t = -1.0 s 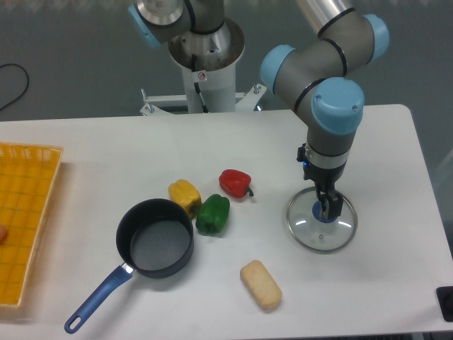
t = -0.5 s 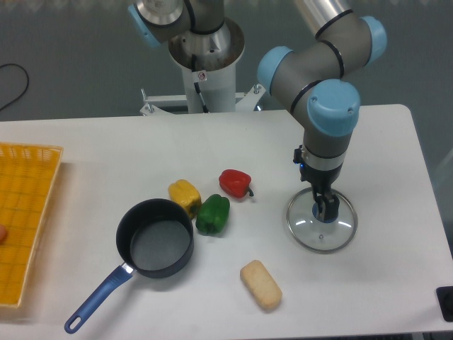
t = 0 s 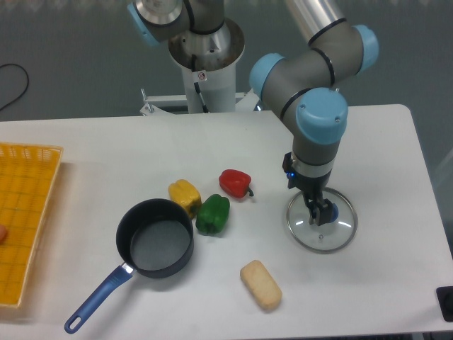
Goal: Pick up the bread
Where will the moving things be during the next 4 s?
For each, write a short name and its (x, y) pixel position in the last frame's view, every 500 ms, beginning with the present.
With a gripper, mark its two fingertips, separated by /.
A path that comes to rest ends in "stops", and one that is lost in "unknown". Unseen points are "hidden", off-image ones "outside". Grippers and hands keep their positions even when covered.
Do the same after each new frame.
oblong beige bread: (261, 285) (261, 285) (261, 285) (261, 285) (261, 285) (261, 284) (260, 282) (262, 278) (274, 258)
gripper: (313, 219)/(294, 186) (303, 236)/(277, 206) (290, 262)/(265, 231) (285, 276)/(260, 246) (272, 283)/(250, 252) (271, 279)/(252, 253) (266, 274)/(256, 261) (263, 266)/(263, 265) (274, 250)/(274, 250)

